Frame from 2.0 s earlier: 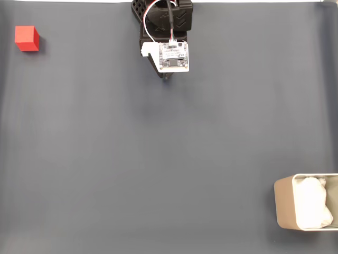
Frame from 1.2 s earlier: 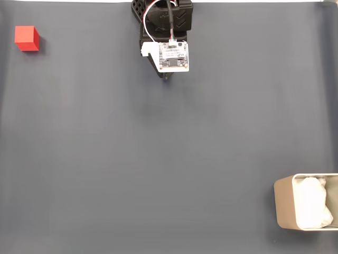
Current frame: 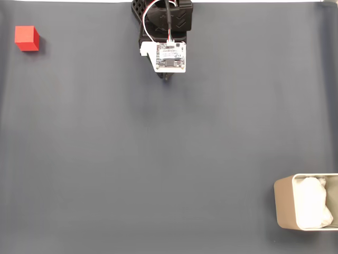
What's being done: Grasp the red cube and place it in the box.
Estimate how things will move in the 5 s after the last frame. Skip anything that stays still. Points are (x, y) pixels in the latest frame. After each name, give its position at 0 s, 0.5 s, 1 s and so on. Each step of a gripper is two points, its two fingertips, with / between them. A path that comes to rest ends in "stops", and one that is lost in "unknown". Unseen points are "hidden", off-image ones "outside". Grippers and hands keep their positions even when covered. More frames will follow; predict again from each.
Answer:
black gripper: (162, 78)/(166, 80) (163, 95)/(168, 96) (156, 99)/(162, 101) (148, 104)/(155, 105) (141, 108)/(149, 110) (102, 92)/(109, 96) (67, 67)/(73, 73) (57, 36)/(60, 43) (48, 12)/(49, 25) (40, 4)/(37, 28) (33, 1)/(26, 35)

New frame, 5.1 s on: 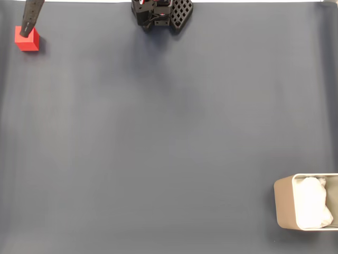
black gripper: (32, 0)/(24, 36) (30, 2)/(21, 38) (28, 3)/(18, 41) (30, 10)/(21, 45) (32, 16)/(25, 49) (34, 19)/(27, 52) (36, 23)/(29, 59) (36, 24)/(28, 65) (33, 23)/(23, 64) (27, 22)/(15, 60) (26, 27)/(15, 63)

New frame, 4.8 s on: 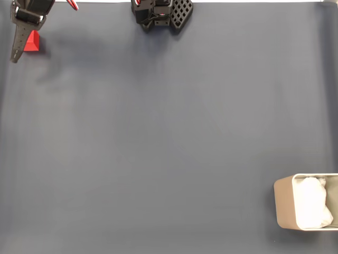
red cube: (27, 39) (27, 39) (27, 39) (27, 39) (26, 40) (26, 42) (25, 44) (25, 46) (26, 47) (27, 47) (30, 49)
black gripper: (25, 25)/(14, 62) (27, 29)/(16, 64) (30, 30)/(21, 65) (33, 32)/(26, 67) (34, 33)/(31, 70) (35, 35)/(32, 73) (33, 37)/(29, 74) (30, 39)/(24, 75) (29, 39)/(22, 66) (27, 40)/(24, 57) (28, 42)/(27, 59)

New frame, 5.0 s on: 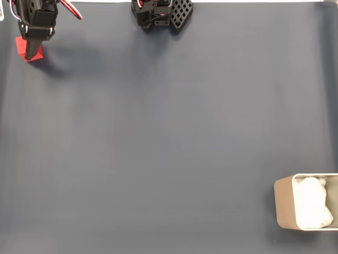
red cube: (30, 49) (26, 59) (29, 88) (74, 126) (156, 144) (227, 141) (265, 154) (303, 166) (327, 177) (328, 185) (328, 192)
black gripper: (28, 42)/(27, 59) (23, 51)/(26, 71) (21, 76)/(33, 102) (62, 116)/(86, 137) (140, 141)/(173, 149) (212, 143)/(244, 140) (253, 158)/(280, 150) (294, 173)/(316, 159) (319, 185)/(337, 167) (321, 192)/(337, 175) (322, 200)/(337, 182)

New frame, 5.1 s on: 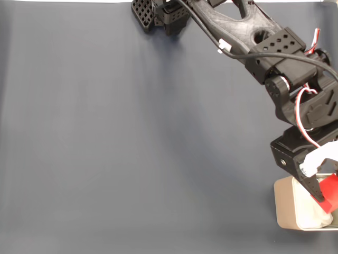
red cube: (329, 194) (306, 195) (309, 198) stops
black gripper: (323, 201)/(337, 183) (325, 203)/(337, 176) (327, 204)/(337, 175) (322, 207)/(337, 181) (301, 212)/(319, 204) (245, 202)/(253, 203) (185, 156)/(193, 156) (169, 131)/(176, 131) (164, 110)/(170, 111) (161, 91)/(167, 93) (162, 81)/(166, 83)

